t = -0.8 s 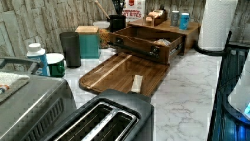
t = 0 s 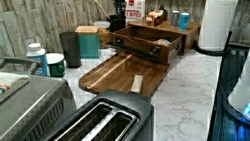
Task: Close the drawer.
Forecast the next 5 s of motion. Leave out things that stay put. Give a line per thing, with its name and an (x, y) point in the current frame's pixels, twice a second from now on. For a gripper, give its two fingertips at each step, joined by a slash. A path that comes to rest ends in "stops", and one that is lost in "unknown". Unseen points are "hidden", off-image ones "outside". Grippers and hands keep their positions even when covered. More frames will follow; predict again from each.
wooden drawer with black handle: (145, 44) (145, 44) (145, 44) (145, 44) (145, 44) (145, 44) (148, 43) (154, 40) (159, 37) stops
black robot gripper: (119, 16)/(121, 16) (116, 21)/(118, 21) (116, 33)/(118, 33) (118, 48)/(120, 48) (121, 53)/(123, 53) (124, 55)/(127, 55) (129, 53)/(132, 53) (137, 48)/(139, 48) (144, 44)/(146, 44) stops

